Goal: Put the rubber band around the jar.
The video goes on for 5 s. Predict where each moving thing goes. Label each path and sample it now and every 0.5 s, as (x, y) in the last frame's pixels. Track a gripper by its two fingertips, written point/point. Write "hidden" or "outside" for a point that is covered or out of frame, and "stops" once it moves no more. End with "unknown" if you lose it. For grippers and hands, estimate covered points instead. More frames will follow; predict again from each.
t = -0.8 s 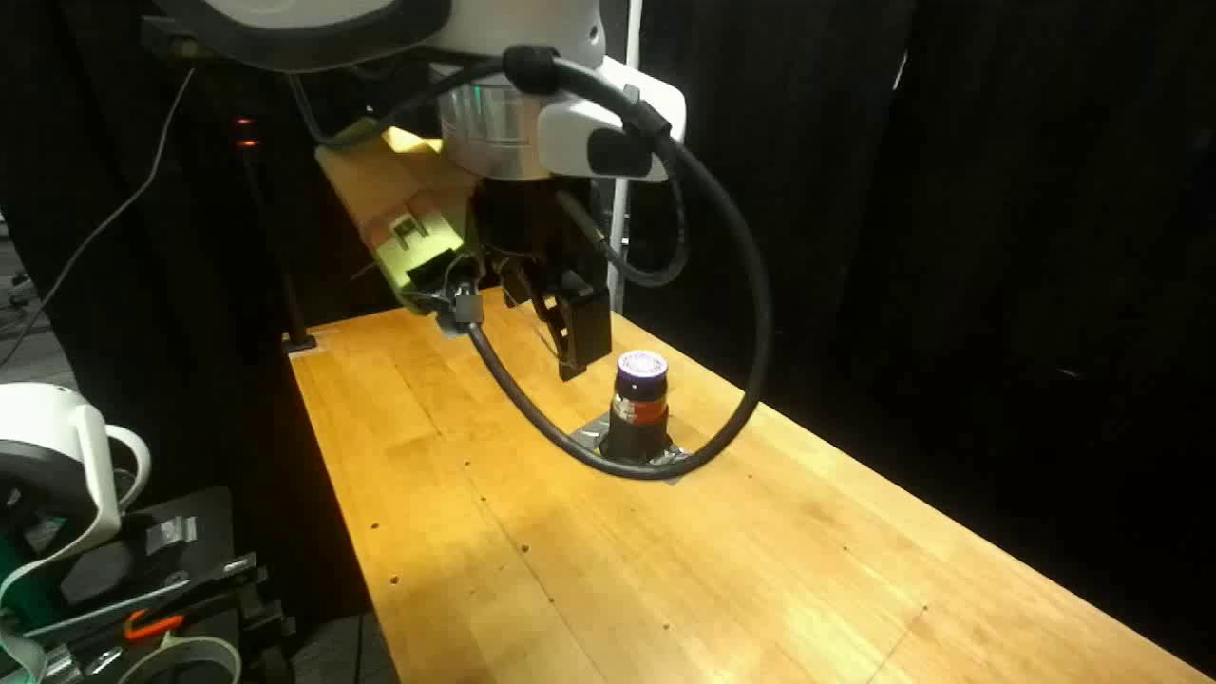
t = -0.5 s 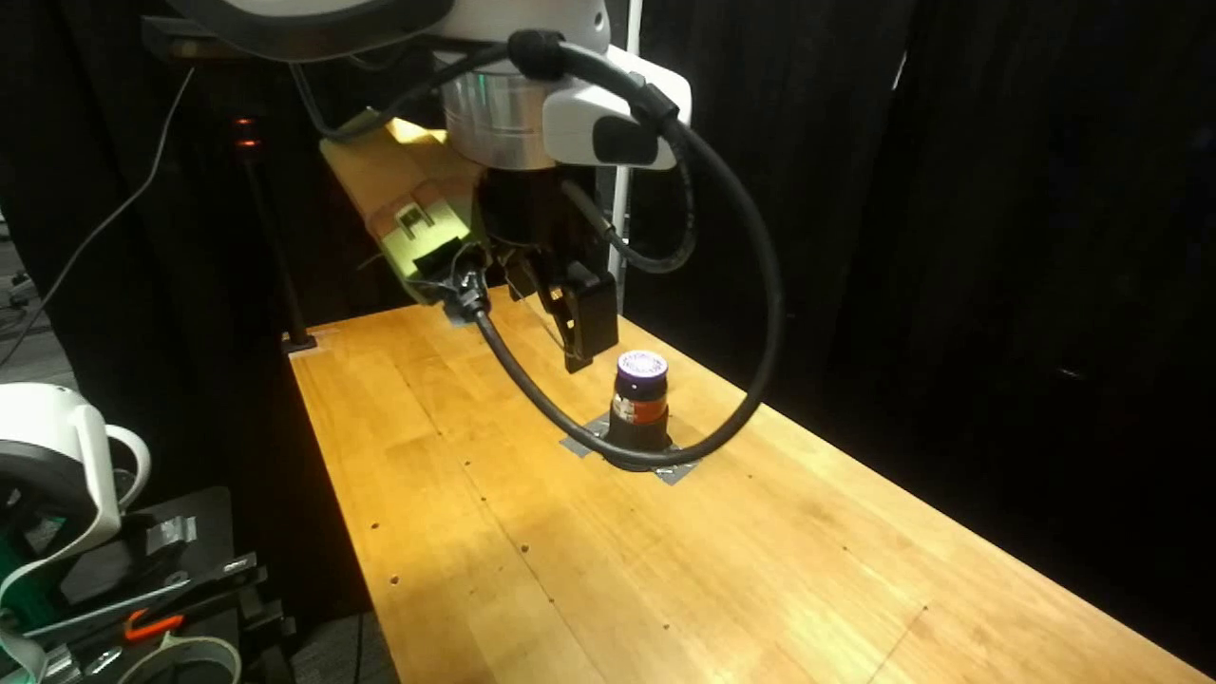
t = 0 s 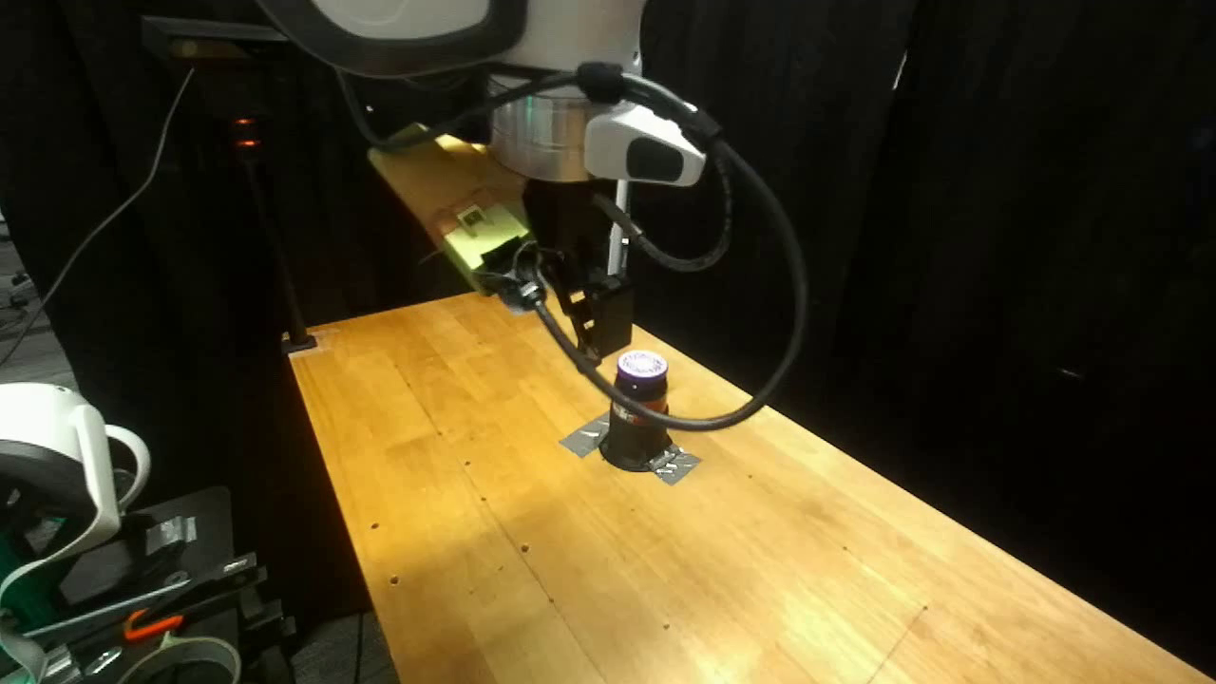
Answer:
thin rubber band: (564, 327) (613, 338) (640, 346) (657, 353) (674, 359) (673, 365) (669, 368) (666, 361) (654, 364) (642, 366) (636, 369)
gripper: (587, 368)/(533, 307) (636, 364)/(581, 320) (682, 383)/(629, 348) (697, 373)/(646, 341) (703, 384)/(654, 351) (695, 401)/(647, 367) (689, 398)/(640, 367) (690, 392)/(639, 367) (679, 396)/(627, 370) (662, 399)/(611, 372) (654, 396)/(608, 370)

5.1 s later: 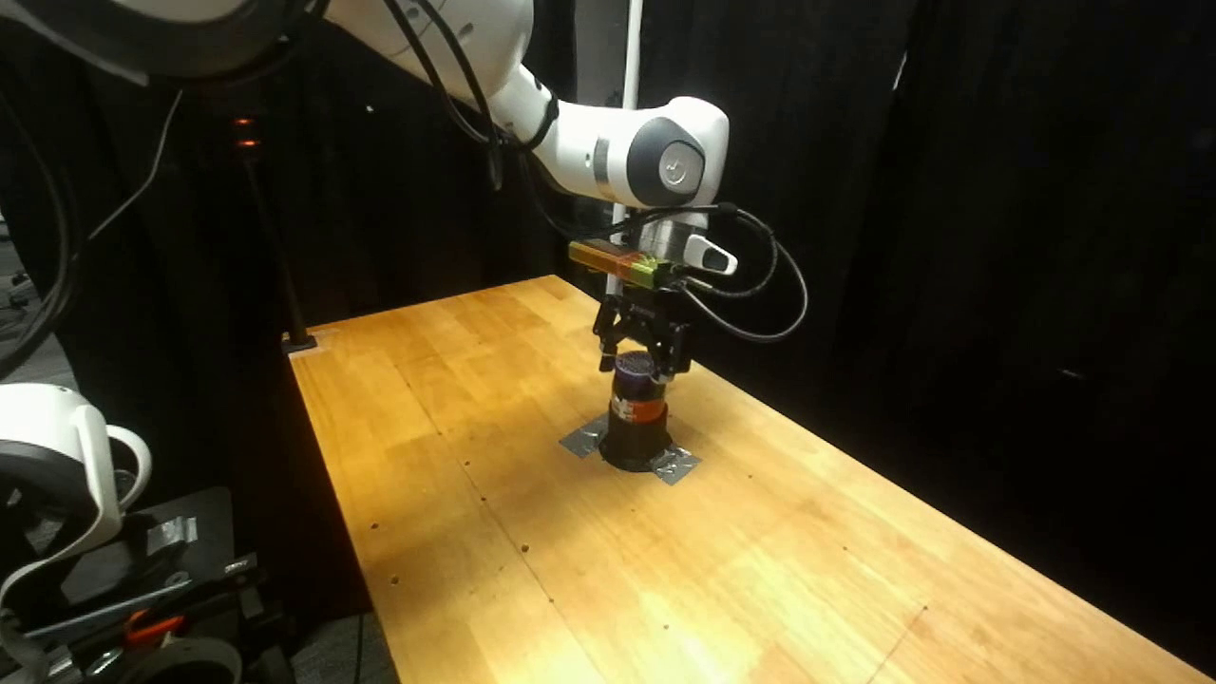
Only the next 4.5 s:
thin rubber band: (635, 371) (613, 381) (608, 395) (614, 395) (619, 395) (622, 375) (610, 390) (609, 404) (626, 397) (640, 391)
gripper: (652, 398)/(606, 372) (625, 409)/(586, 380) (610, 420)/(576, 394) (577, 438)/(566, 429) (590, 417)/(582, 411) (590, 358)/(582, 353) (551, 413)/(545, 407) (548, 441)/(543, 434) (554, 404)/(551, 398) (556, 411)/(552, 401)

